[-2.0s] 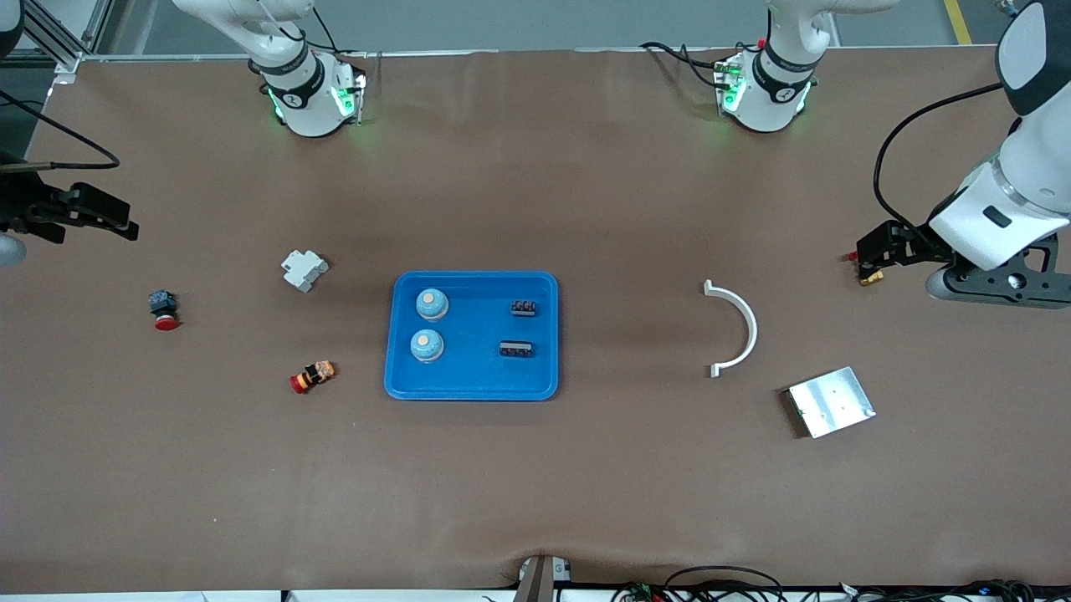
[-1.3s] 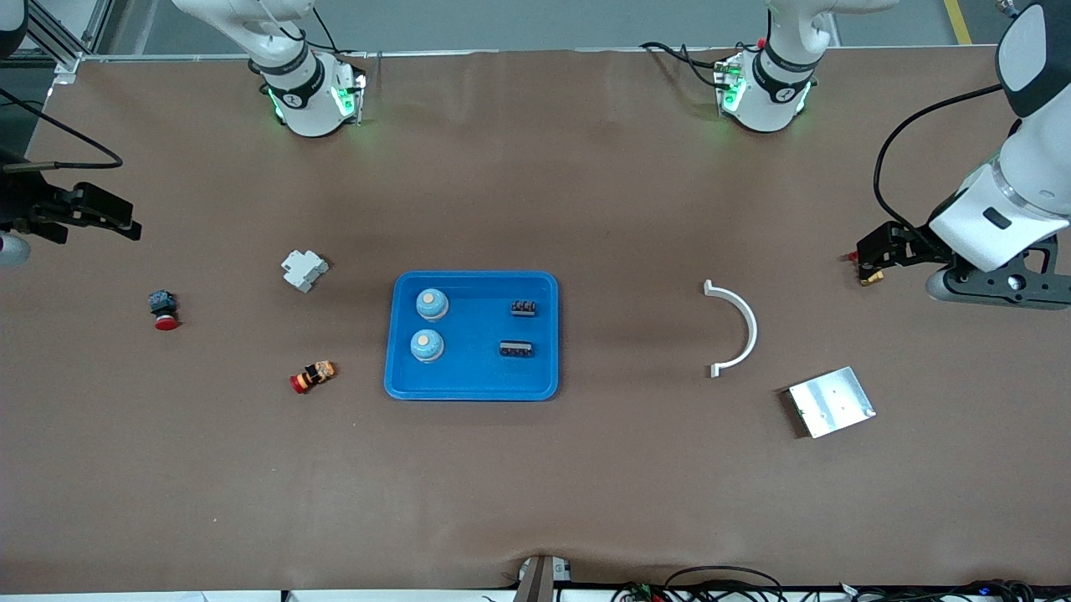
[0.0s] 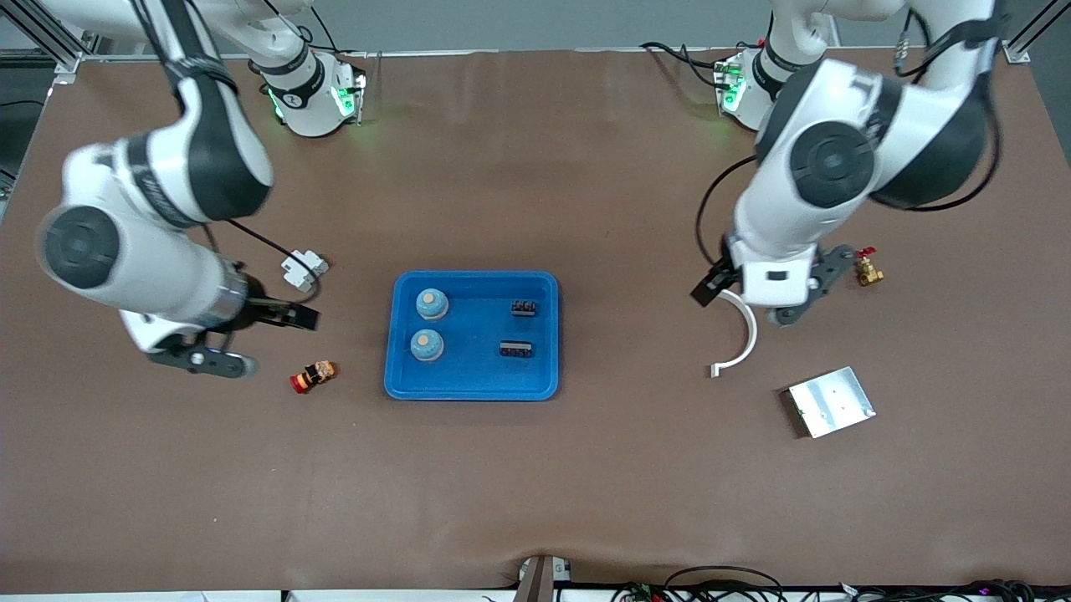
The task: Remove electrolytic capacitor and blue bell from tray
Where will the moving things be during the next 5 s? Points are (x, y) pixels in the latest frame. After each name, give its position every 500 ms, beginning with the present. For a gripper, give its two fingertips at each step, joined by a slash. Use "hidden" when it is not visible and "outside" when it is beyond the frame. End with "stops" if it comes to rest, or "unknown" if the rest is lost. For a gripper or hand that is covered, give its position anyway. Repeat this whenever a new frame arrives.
blue bell: (427, 344) hidden hidden hidden (427, 344) (427, 344) (424, 346) (381, 343) (318, 342) (240, 336) (202, 317)
robot's left gripper: (708, 293)/(749, 252) (651, 322)/(672, 274) (620, 356)/(623, 306) (580, 363)/(577, 315) (550, 361)/(551, 316) (535, 366)/(537, 322) (522, 373)/(525, 332) (517, 371)/(521, 331) stops
robot's right gripper: (253, 312)/(307, 322) (367, 324)/(409, 347) (411, 325)/(444, 354) (414, 328)/(445, 359) (414, 330)/(446, 358) (414, 331)/(444, 358) (415, 338)/(437, 356) (393, 338)/(417, 356) (302, 344)/(332, 354) (220, 340)/(250, 339) (186, 319)/(216, 313)

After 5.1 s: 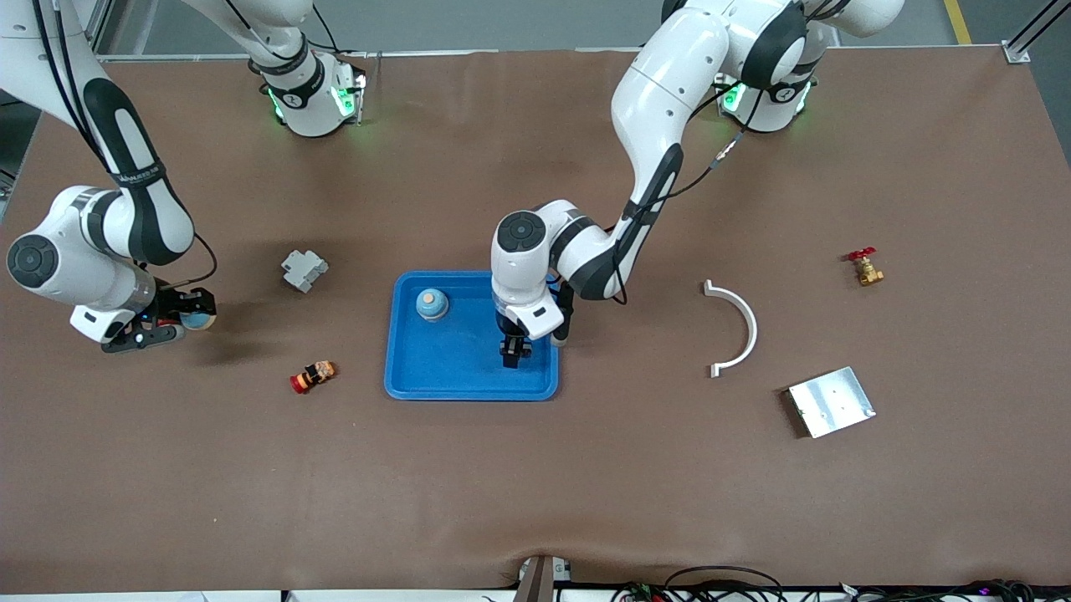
blue bell: (432, 303) (432, 303) (432, 303) (432, 303) (432, 303) (432, 303) (432, 303) (432, 303) (432, 303) (430, 307) (401, 320)
robot's left gripper: (512, 364)/(518, 332) (514, 357)/(516, 344) (514, 350)/(518, 338) (530, 354)/(540, 342) (594, 326)/(609, 318) (632, 319)/(649, 315) (652, 333)/(668, 331) (694, 329)/(710, 330) (695, 328)/(710, 330) (701, 333)/(716, 335) (707, 332)/(721, 334)
robot's right gripper: (183, 318)/(212, 312) (186, 317)/(215, 310) (187, 321)/(229, 310) (207, 332)/(252, 325) (347, 308)/(390, 320) (407, 300)/(446, 317) (412, 298)/(451, 315) (414, 300)/(452, 317) (414, 298)/(450, 314) (420, 303)/(445, 316) (370, 325)/(398, 334)

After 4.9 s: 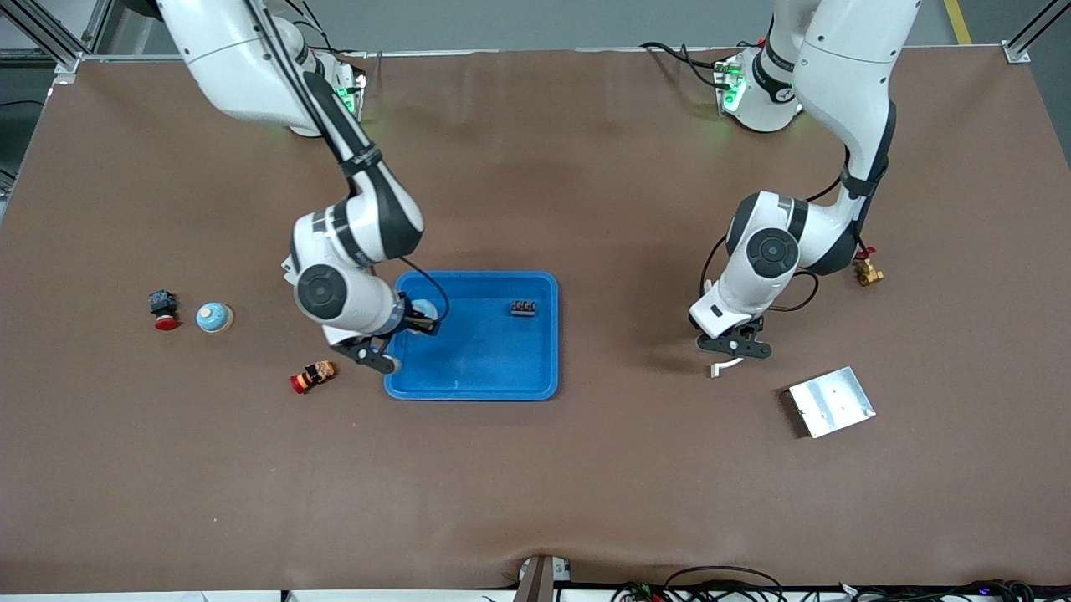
blue bell: (422, 313) (350, 336) (279, 360) (268, 366) stops
robot's left gripper: (707, 333)/(721, 335) (707, 332)/(721, 334) (697, 332)/(734, 337) (692, 337)/(739, 332) (659, 337)/(694, 309) (621, 333)/(635, 291) (589, 327)/(599, 285) (569, 325)/(575, 282) (550, 331)/(553, 288) (523, 332)/(527, 290) (519, 328)/(523, 288)
robot's right gripper: (404, 314)/(430, 325) (274, 348)/(303, 349) (243, 368)/(273, 366) (239, 369)/(278, 367) (226, 374)/(272, 372) (161, 360)/(211, 358) (76, 299)/(137, 294) (55, 255)/(119, 252) (56, 249)/(118, 253) (65, 237)/(131, 245) (62, 237)/(129, 245)

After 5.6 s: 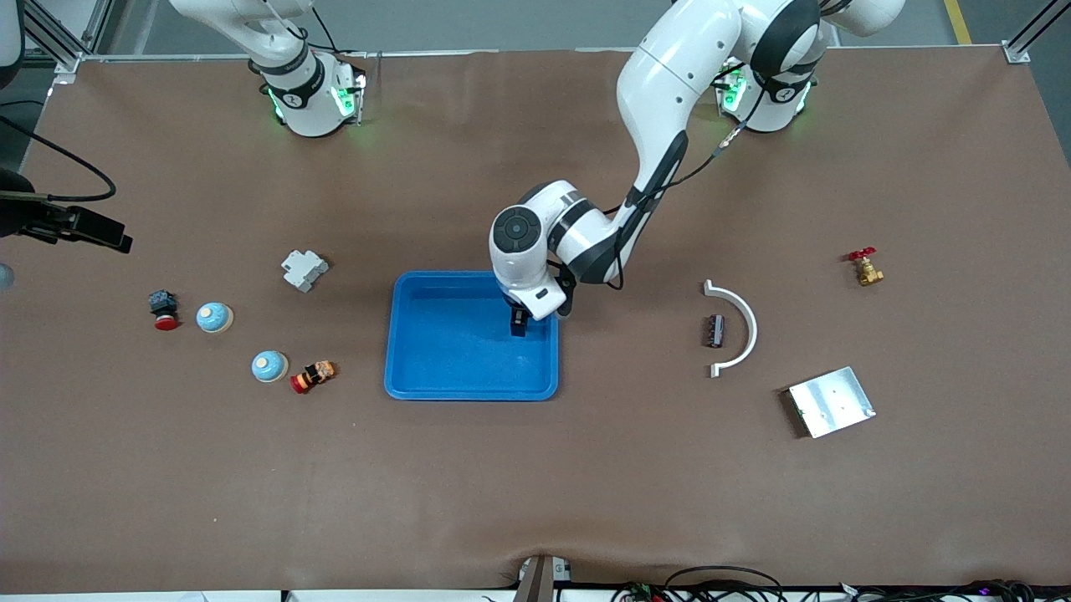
robot's left gripper: (520, 327)/(525, 287) (521, 332)/(527, 292) (522, 331)/(529, 292) (518, 326)/(525, 290) (521, 319)/(524, 301) (522, 318)/(526, 304) (535, 321)/(545, 308) (594, 305)/(609, 298) (676, 309)/(693, 307) (736, 314)/(753, 316) (772, 322)/(789, 324)
robot's right gripper: (61, 237)/(128, 245) (59, 240)/(126, 248) (54, 243)/(122, 251) (49, 244)/(117, 250) (40, 245)/(109, 249) (33, 247)/(100, 251) (35, 248)/(102, 252) (36, 251)/(103, 254) (48, 250)/(117, 251) stops

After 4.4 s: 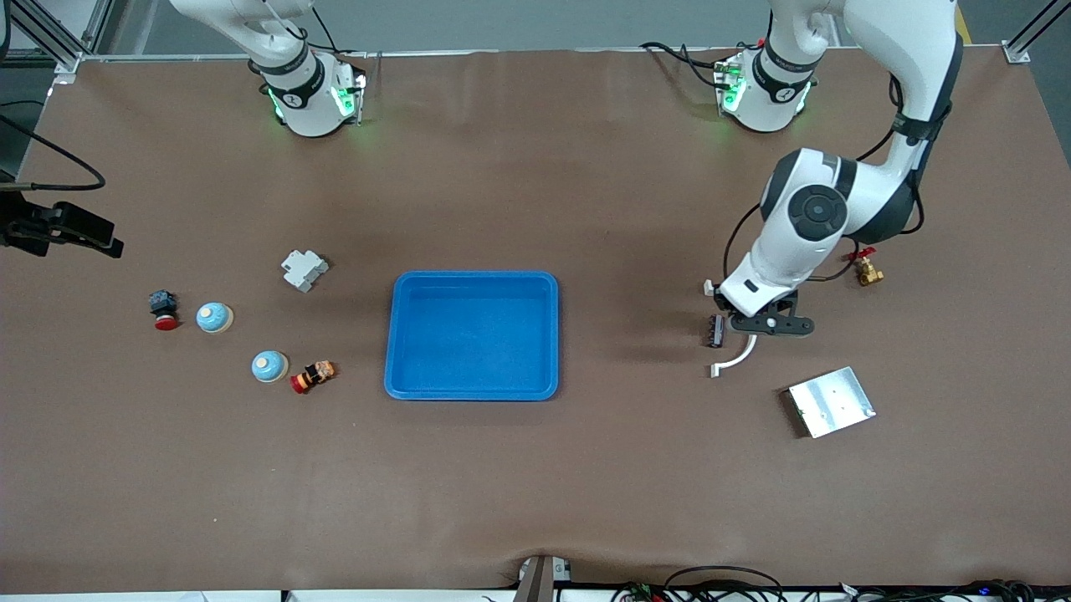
robot's left gripper: (731, 314)/(748, 315) (771, 322)/(788, 324) (768, 330)/(784, 333) (767, 334)/(783, 338) (762, 335)/(793, 341) (762, 336)/(805, 345) (776, 328)/(822, 337) (779, 333)/(826, 338) (796, 327)/(849, 333) (785, 328)/(842, 330) (810, 303)/(873, 305)

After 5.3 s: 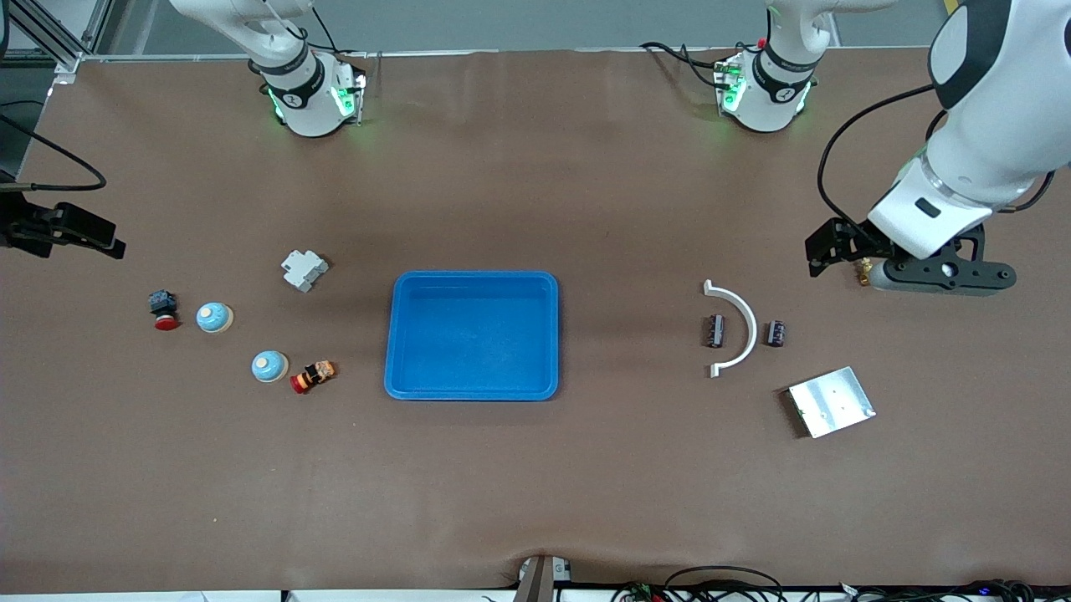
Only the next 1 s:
robot's left gripper: (814, 272)/(880, 277) (819, 255)/(888, 260) (818, 244)/(888, 251)
robot's right gripper: (54, 251)/(122, 252) (60, 257)/(127, 254) (31, 280)/(102, 280)

